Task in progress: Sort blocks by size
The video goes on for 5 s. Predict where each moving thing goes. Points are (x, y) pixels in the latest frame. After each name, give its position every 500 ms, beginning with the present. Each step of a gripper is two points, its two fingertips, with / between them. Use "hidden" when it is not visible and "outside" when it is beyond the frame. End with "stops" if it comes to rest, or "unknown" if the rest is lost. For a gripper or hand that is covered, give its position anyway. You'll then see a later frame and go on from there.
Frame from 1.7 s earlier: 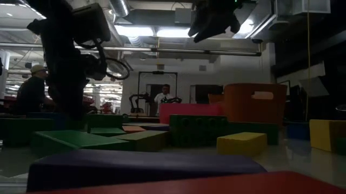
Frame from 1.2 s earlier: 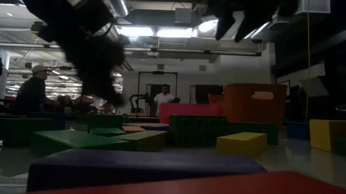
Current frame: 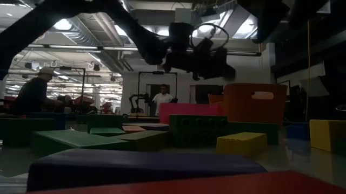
long dark green block: (252, 133) (252, 133) (252, 133) (252, 133) (252, 133) (243, 127) (217, 112) (184, 94) hidden hidden hidden
robot's left gripper: (230, 73)/(235, 71) (216, 76)/(222, 74) (175, 55)/(176, 51) (127, 59)/(124, 52) (106, 45)/(97, 33) (71, 43)/(55, 23) (45, 69)/(31, 54) (39, 75)/(26, 62) (35, 90)/(19, 85) (47, 108)/(36, 109) (50, 122)/(40, 126)
robot's right gripper: (289, 18)/(259, 31) (273, 31)/(252, 41) (250, 52)/(240, 61) (244, 93)/(237, 94) (240, 123)/(235, 117) (237, 132)/(236, 130) (176, 86)/(176, 84) (174, 90)/(175, 88) (172, 95)/(172, 94) (158, 79)/(156, 77) (154, 67)/(149, 65)

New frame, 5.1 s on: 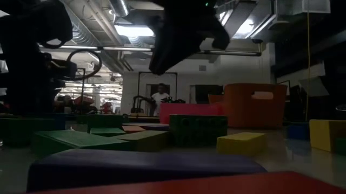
red block: hidden (89, 101) (141, 75) (162, 75) hidden hidden hidden hidden hidden hidden hidden
large green studded brick: (198, 130) (202, 130) (202, 130) (202, 130) (202, 130) (200, 131) (196, 133) (194, 133) (194, 133) (193, 132) (185, 127)
robot's left gripper: (50, 124)/(41, 128) (95, 107)/(92, 105) (149, 70)/(151, 67) (176, 85)/(179, 83) (176, 92)/(182, 90) (161, 75)/(165, 73) (125, 74)/(124, 70) (117, 75)/(113, 70) (118, 73)/(114, 68) (118, 73)/(114, 68) (114, 74)/(110, 69)
robot's right gripper: (154, 65)/(149, 62) (159, 57)/(151, 55) (183, 47)/(164, 55) (216, 38)/(187, 50) (216, 61)/(187, 65) (210, 105)/(189, 101) (208, 118)/(189, 113) (205, 124)/(182, 116) (202, 105)/(174, 95) (205, 121)/(174, 109) (194, 134)/(172, 126)

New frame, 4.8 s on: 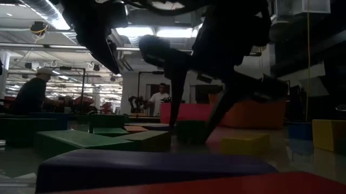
large green studded brick: (191, 132) (175, 119) (164, 90) (179, 100) hidden hidden hidden hidden hidden hidden hidden
dark blue block: (49, 121) (49, 121) (49, 121) (49, 121) (49, 121) (49, 121) (49, 121) (73, 107) (131, 72) (203, 48) (224, 59)
robot's left gripper: (118, 73)/(114, 68) (94, 80)/(87, 75) (70, 80)/(60, 74) (63, 65)/(48, 51) (59, 72)/(38, 61) (70, 102)/(45, 102) (63, 129)/(39, 135) (70, 128)/(59, 131) (140, 76)/(136, 75) (205, 52)/(208, 50) (225, 60)/(231, 58)
robot's right gripper: (198, 135)/(168, 123) (178, 113)/(160, 106) (171, 85)/(162, 79) (183, 97)/(176, 93) (178, 97)/(171, 89) (189, 79)/(180, 74) (194, 43)/(183, 40) (210, 17)/(198, 15) (241, 23)/(226, 24) (281, 61)/(261, 60) (298, 16)/(264, 23)

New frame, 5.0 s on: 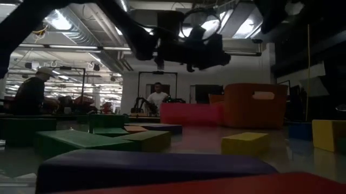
small blue brick: (301, 131) (301, 131) (301, 131) (301, 131) (298, 131) (295, 130) (244, 89) (231, 70) (236, 76) (241, 82) hidden
robot's left gripper: (225, 60)/(231, 58) (230, 72)/(237, 68) (209, 59)/(213, 55) (205, 53)/(208, 47) (200, 52)/(202, 48) (166, 27)/(166, 20) (101, 53)/(98, 49) (85, 88)/(84, 86) (104, 96)/(109, 99) (118, 105)/(123, 106) (115, 111)/(121, 112)
robot's right gripper: (298, 16)/(264, 23) (343, 32)/(288, 37) (343, 87)/(297, 83) (326, 113)/(290, 107) (326, 134)/(292, 124) (303, 133)/(289, 127) (245, 89)/(238, 83) (234, 70)/(230, 65) (242, 83)/(238, 77) stops

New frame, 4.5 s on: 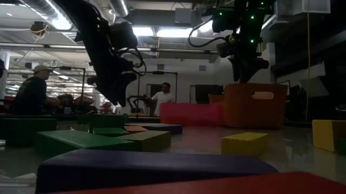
small dark block: hidden hidden hidden (129, 112) (184, 61) (222, 59) (233, 64) hidden hidden hidden hidden
robot's left gripper: (118, 105)/(123, 106) (115, 111)/(121, 112) (117, 123)/(121, 125) (129, 114)/(132, 113) (188, 65)/(190, 60) (224, 63)/(227, 59) (234, 65)/(238, 62) (229, 73)/(237, 67) (201, 70)/(206, 65) (180, 54)/(182, 46) (153, 58)/(151, 47)
robot's right gripper: (242, 84)/(237, 79) (242, 84)/(237, 79) (242, 84)/(237, 79) (249, 75)/(242, 70) (259, 55)/(246, 54) (300, 29)/(277, 35) outside/(312, 39) outside/(318, 59) outside/(325, 67) outside/(328, 92) outside/(329, 104)

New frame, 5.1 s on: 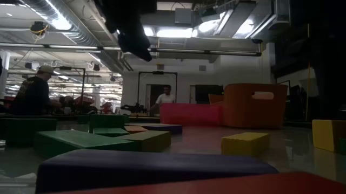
large yellow block: (333, 135) (298, 129) (276, 124) hidden hidden hidden hidden hidden hidden hidden hidden
robot's left gripper: (149, 59)/(147, 49) (138, 52)/(133, 38) (118, 38)/(104, 18) (113, 62)/(105, 48) (116, 91)/(120, 86) (129, 114)/(135, 111) (126, 126)/(132, 126) (132, 123)/(139, 123) (133, 123)/(140, 122) (134, 122)/(143, 121) (138, 121)/(147, 119)
robot's right gripper: outside/(331, 111) (343, 139)/(319, 130) (241, 112)/(233, 105) (188, 78)/(185, 72) (183, 89)/(182, 84) (185, 90)/(183, 85) (192, 93)/(188, 88) (194, 91)/(186, 86) (199, 85)/(185, 79) (206, 80)/(187, 72) (206, 80)/(187, 73)

